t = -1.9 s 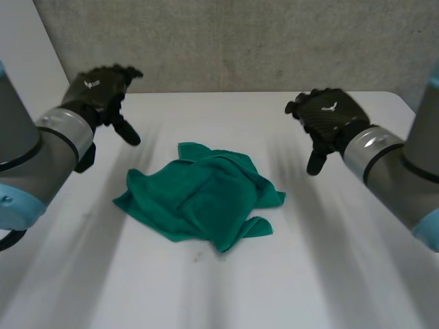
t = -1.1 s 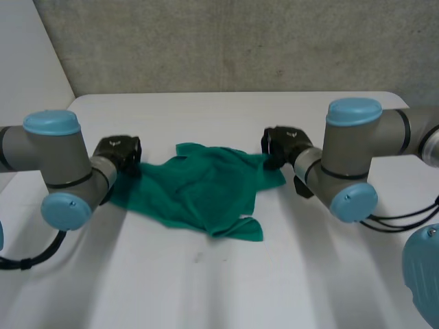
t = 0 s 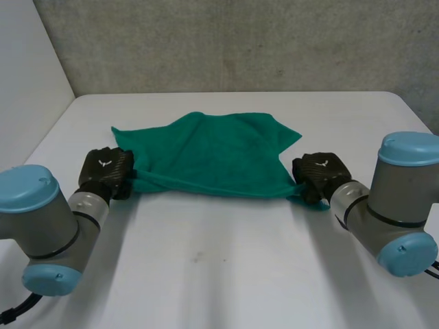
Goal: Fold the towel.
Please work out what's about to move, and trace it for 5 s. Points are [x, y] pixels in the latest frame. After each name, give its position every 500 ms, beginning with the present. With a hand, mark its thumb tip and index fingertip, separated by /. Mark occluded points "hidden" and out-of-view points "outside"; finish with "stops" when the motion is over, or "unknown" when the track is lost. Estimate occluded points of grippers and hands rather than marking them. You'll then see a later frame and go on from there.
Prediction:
green towel: [213, 157] [211, 158] [209, 155] [209, 164] [209, 171] [209, 171] [209, 163] [218, 177] [232, 208] [224, 55] [219, 167]
left hand: [128, 188]/[132, 178] [124, 178]/[129, 167] [123, 206]/[128, 151] [109, 193]/[111, 151] [100, 189]/[102, 158] [118, 219]/[129, 185] [122, 207]/[132, 187] [118, 198]/[124, 187] [115, 207]/[122, 197] [81, 82]/[87, 71] [121, 192]/[126, 180]
right hand: [305, 195]/[298, 184] [308, 219]/[304, 186] [320, 168]/[319, 156] [332, 167]/[331, 156] [343, 167]/[341, 156] [341, 168]/[341, 157] [342, 166]/[341, 155] [346, 177]/[340, 165] [350, 197]/[337, 184] [377, 72]/[371, 56] [340, 186]/[333, 171]

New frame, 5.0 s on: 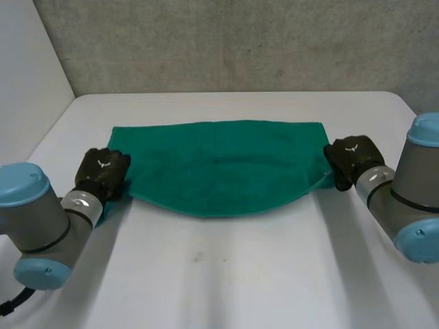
green towel: [219, 167] [217, 175] [217, 178] [217, 178] [217, 178] [220, 170] [227, 192] [234, 195] [236, 184] stops
left hand: [121, 192]/[126, 180] [105, 219]/[112, 193] [104, 239]/[114, 202] [104, 240]/[114, 203] [105, 240]/[115, 204] [101, 218]/[108, 197] [85, 237]/[92, 225] [102, 201]/[108, 188] [118, 168]/[125, 145] [117, 178]/[128, 139] [117, 188]/[131, 133]
right hand: [340, 186]/[333, 171] [368, 191]/[362, 176] [367, 195]/[360, 181] [367, 196]/[360, 182] [367, 198]/[360, 183] [367, 198]/[359, 184] [390, 236]/[377, 222] [379, 206]/[367, 191] [363, 177]/[355, 162] [365, 191]/[360, 174] [368, 206]/[366, 187]

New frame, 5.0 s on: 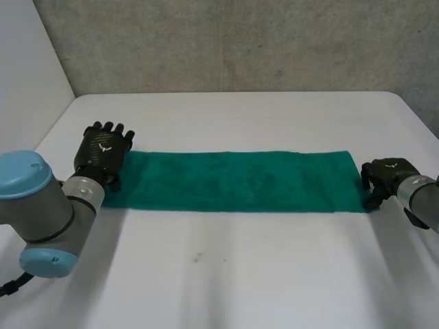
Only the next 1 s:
green towel: [235, 182] [239, 187] [244, 193]
right hand: [368, 206]/[366, 187] [297, 204]/[288, 185] [227, 202]/[211, 184]

